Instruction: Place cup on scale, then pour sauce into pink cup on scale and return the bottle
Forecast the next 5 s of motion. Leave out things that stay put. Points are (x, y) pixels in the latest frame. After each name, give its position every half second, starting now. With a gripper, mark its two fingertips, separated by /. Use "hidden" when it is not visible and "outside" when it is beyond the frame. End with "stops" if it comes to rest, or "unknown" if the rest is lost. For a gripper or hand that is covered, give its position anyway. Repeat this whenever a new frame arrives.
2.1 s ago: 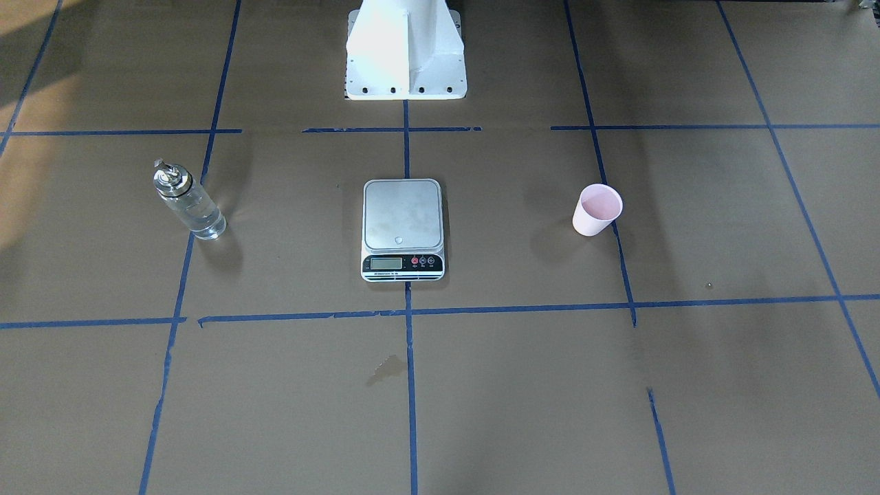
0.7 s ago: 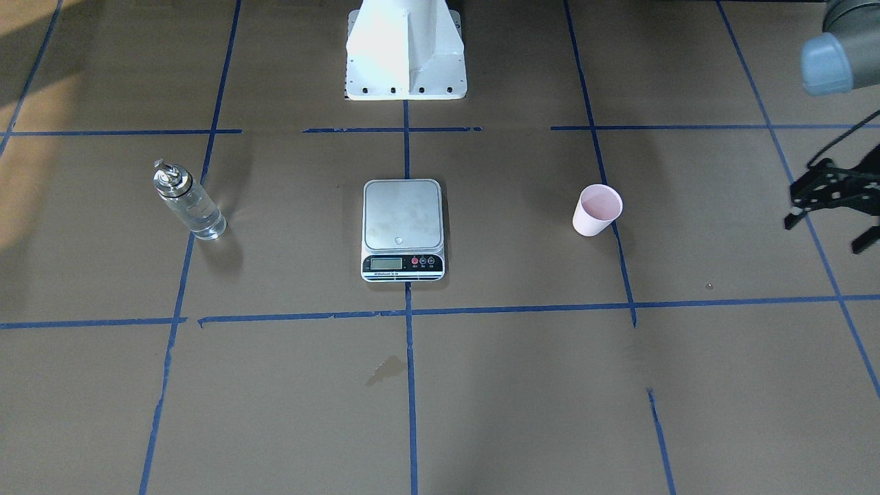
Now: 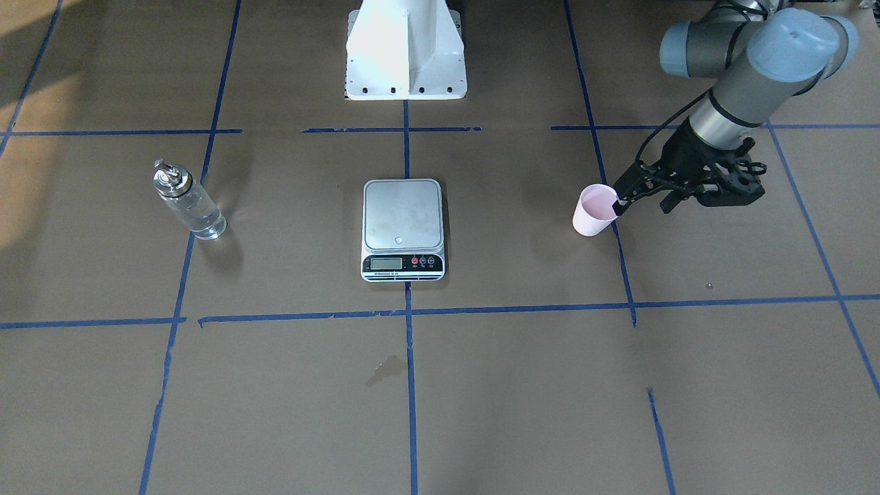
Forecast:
pink cup: (597, 210) (597, 210) (597, 210) (597, 210) (578, 204) (534, 190) (492, 186) (450, 191) (409, 196) (397, 197) (397, 196)
robot's left gripper: (663, 210)/(619, 210) (637, 198)/(596, 205) (638, 196)/(598, 203) (632, 197)/(596, 203) (609, 200)/(606, 201) (576, 184)/(574, 184) (479, 180)/(477, 180) (433, 179)/(431, 179) (417, 185)/(415, 186) (429, 177)/(405, 185) (464, 150)/(414, 161)

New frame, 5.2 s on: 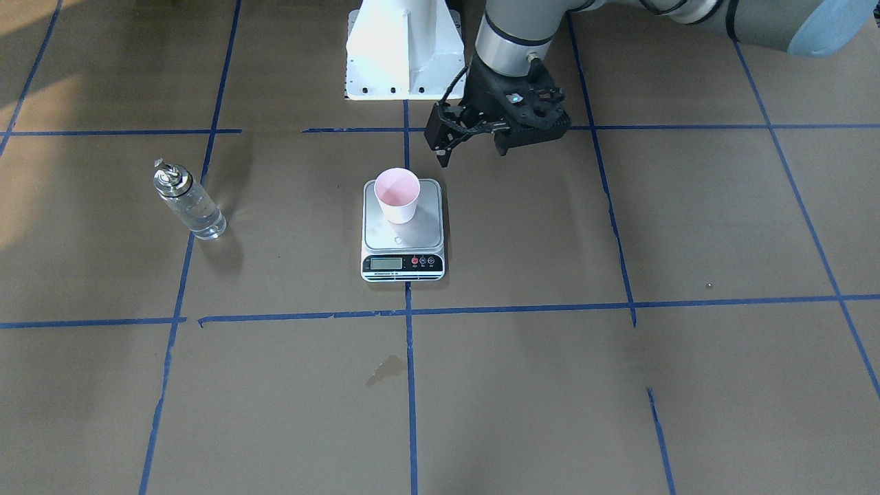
clear glass bottle with metal spout: (190, 201) (190, 201) (190, 201) (190, 201) (190, 201) (190, 201) (190, 201) (190, 201) (195, 203) (200, 207) (206, 210)
robot's left gripper: (497, 152)/(444, 161) (590, 159)/(531, 164) (717, 174)/(651, 176) (791, 190)/(720, 185) (810, 205)/(742, 195) (821, 214)/(752, 203) (825, 216)/(756, 206) (831, 218)/(761, 208) stops
robot's right gripper: outside (92, 114)/(36, 115) (188, 126)/(138, 126) (219, 154)/(169, 154) (220, 175)/(168, 174) (220, 193)/(168, 192) (219, 208)/(166, 206) (216, 216)/(163, 213) (213, 223)/(174, 223) (208, 223)/(164, 227) (232, 222)/(185, 231)

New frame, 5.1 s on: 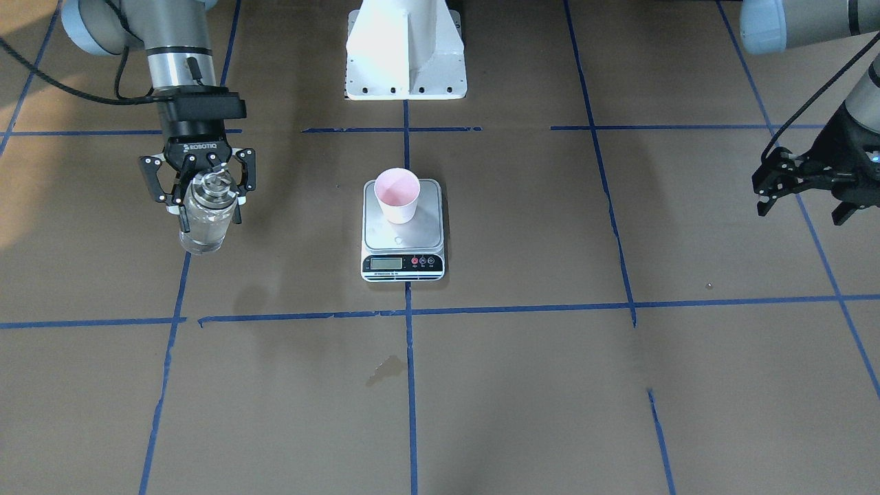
clear glass bottle with metal spout: (208, 210) (238, 207) (268, 204) (292, 201) (294, 197) (296, 194) (296, 194) (298, 193) (307, 186) (296, 182) (278, 178)
robot's right gripper: (236, 223)/(191, 230) (279, 219)/(249, 216) (295, 212)/(275, 205) (307, 216)/(295, 205) (305, 212)/(307, 199) (300, 210)/(309, 195) (299, 207)/(307, 193) (308, 209)/(304, 196) (321, 204)/(304, 192) (325, 180)/(294, 171) (305, 185)/(264, 180)

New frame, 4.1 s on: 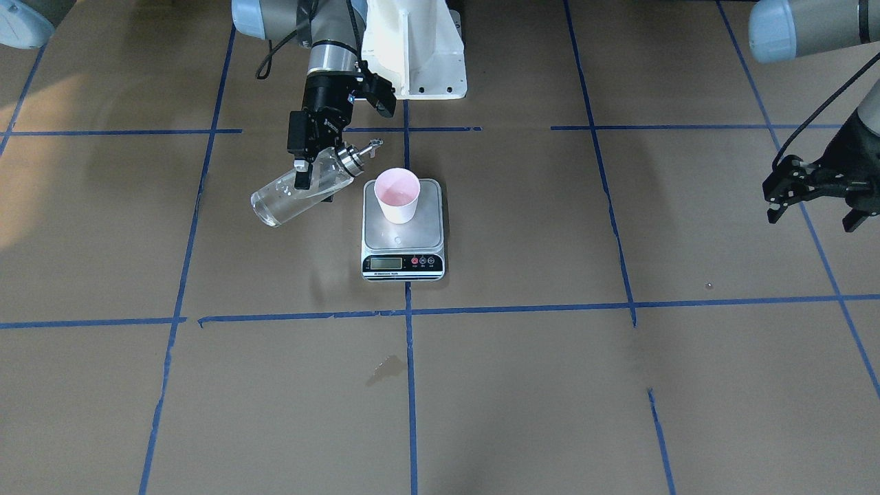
clear glass bottle with metal spout: (309, 184) (291, 181) (273, 177) (240, 185) (204, 197) (177, 209) (172, 214) stops
robot's right gripper: (325, 199)/(304, 188) (320, 177)/(285, 169) (297, 189)/(255, 184) (260, 203)/(217, 201) (225, 212)/(185, 210) (193, 226)/(156, 219) (183, 232)/(148, 224) (185, 234)/(150, 226) (187, 234)/(152, 226) (194, 231)/(145, 220) (208, 213)/(160, 202)

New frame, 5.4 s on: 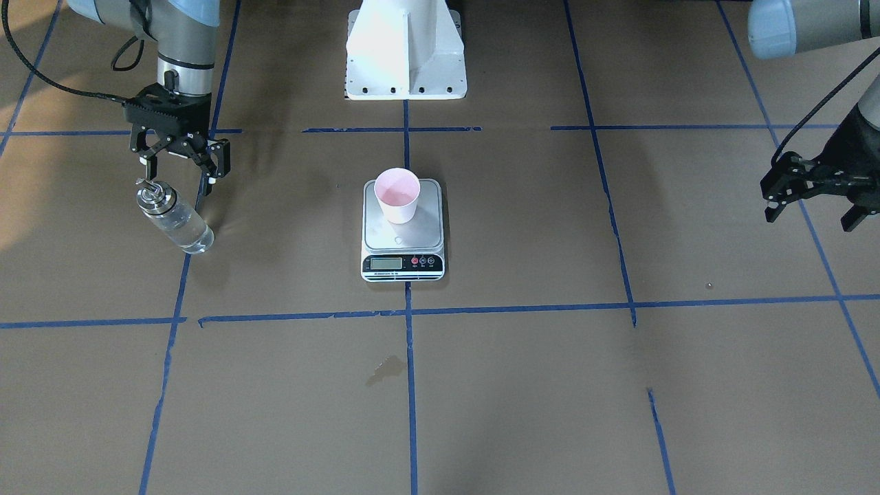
robot's left gripper: (840, 226)/(770, 217) (841, 226)/(771, 217) (837, 224)/(767, 214) (851, 220)/(780, 210) outside outside outside outside outside stops
robot's right gripper: (206, 192)/(155, 178) (180, 141)/(122, 130) (52, 128)/outside outside outside outside stops

